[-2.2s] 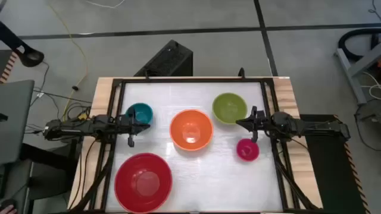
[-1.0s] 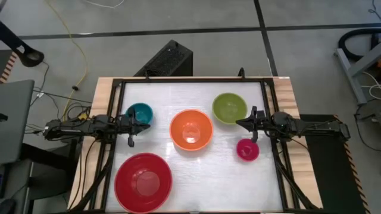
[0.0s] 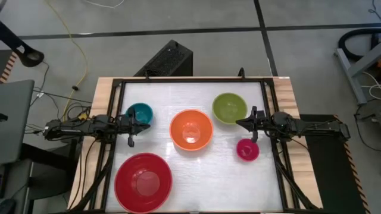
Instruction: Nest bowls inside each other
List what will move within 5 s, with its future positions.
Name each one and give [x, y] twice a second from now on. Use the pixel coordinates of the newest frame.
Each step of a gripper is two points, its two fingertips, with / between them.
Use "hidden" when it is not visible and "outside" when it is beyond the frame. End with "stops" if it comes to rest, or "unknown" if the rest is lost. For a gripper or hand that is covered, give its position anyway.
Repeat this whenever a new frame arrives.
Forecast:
orange bowl: [191, 130] [191, 130] [191, 130] [191, 130] [191, 130] [191, 130] [191, 130] [191, 130] [179, 153] [160, 172] [144, 179]
right gripper: [236, 123]/[236, 121] [236, 122]/[236, 120] [238, 116]/[238, 115] [231, 109]/[231, 108] [205, 109]/[206, 103] [197, 112]/[200, 106] [195, 116]/[198, 110] [193, 114]/[195, 111] [179, 132]/[180, 129] [160, 148]/[161, 146] [145, 156]/[146, 153]

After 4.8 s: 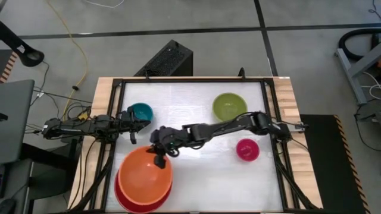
orange bowl: [145, 175] [142, 184] [144, 184] [148, 183] stops
green bowl: [230, 108] [230, 108] [230, 108] [230, 108] [230, 108] [230, 108] [230, 108] [230, 108] [229, 108] [224, 105] [205, 120]
right gripper: [146, 152]/[148, 149] [142, 162]/[143, 159] [144, 162]/[145, 158] [145, 161]/[148, 154] [149, 156]/[151, 147] [184, 141]/[187, 133] [223, 105]/[229, 97] [229, 104]/[235, 96] [232, 101]/[235, 97] [232, 97]/[235, 95] [216, 111]/[218, 109]

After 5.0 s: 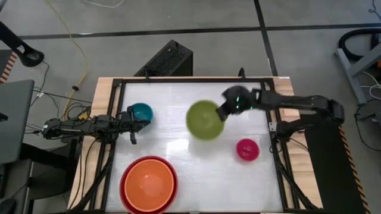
green bowl: [205, 120] [173, 157] [152, 183] stops
teal bowl: [139, 115] [139, 115] [139, 115] [139, 115] [139, 115] [139, 115] [139, 115] [139, 115] [140, 115] [142, 113] [146, 107]
right gripper: [216, 111]/[218, 109] [180, 139]/[181, 137] [156, 163]/[158, 160] [153, 167]/[155, 164] [154, 166]/[158, 159] [155, 156]/[158, 147] [153, 119]/[156, 111] [150, 113]/[156, 108] [147, 113]/[153, 110] [148, 109]/[152, 107] [151, 102]/[153, 100]

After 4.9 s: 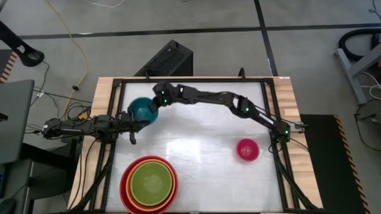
teal bowl: [143, 111] [158, 89] [168, 110] [162, 154] [155, 198] [146, 192] [148, 185] [150, 185] stops
right gripper: [148, 106]/[151, 104] [160, 87]/[162, 84] [166, 108]/[168, 105] [162, 144]/[164, 141] [159, 180]/[160, 178] [151, 176]/[152, 173] [152, 171]/[154, 168] [156, 168]/[158, 165] [158, 165]/[161, 159] [160, 161]/[164, 154] [190, 155]/[194, 147]

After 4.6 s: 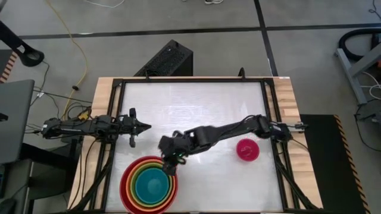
small pink bowl: [248, 150] [248, 150] [248, 150] [245, 150] [243, 150] [233, 152] [197, 161] [161, 171] [151, 180] [154, 187] [154, 187]
right gripper: [161, 160]/[164, 153] [197, 153]/[201, 146] [233, 146]/[238, 139] [240, 144]/[245, 139] [240, 144]/[243, 140] [232, 145]/[235, 142] [198, 152]/[200, 150] [164, 160]/[166, 158] [154, 168]/[156, 166] [158, 176]/[160, 174] [156, 176]/[160, 171]

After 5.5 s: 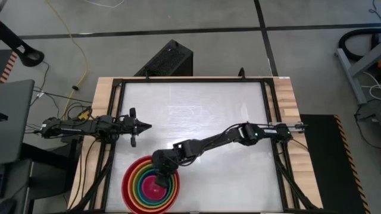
right gripper: [155, 176]/[160, 169] [161, 164]/[164, 156] [183, 146]/[184, 138] [205, 126]/[206, 122] [222, 120]/[222, 118] [230, 120]/[230, 118] [236, 121]/[236, 119] stops

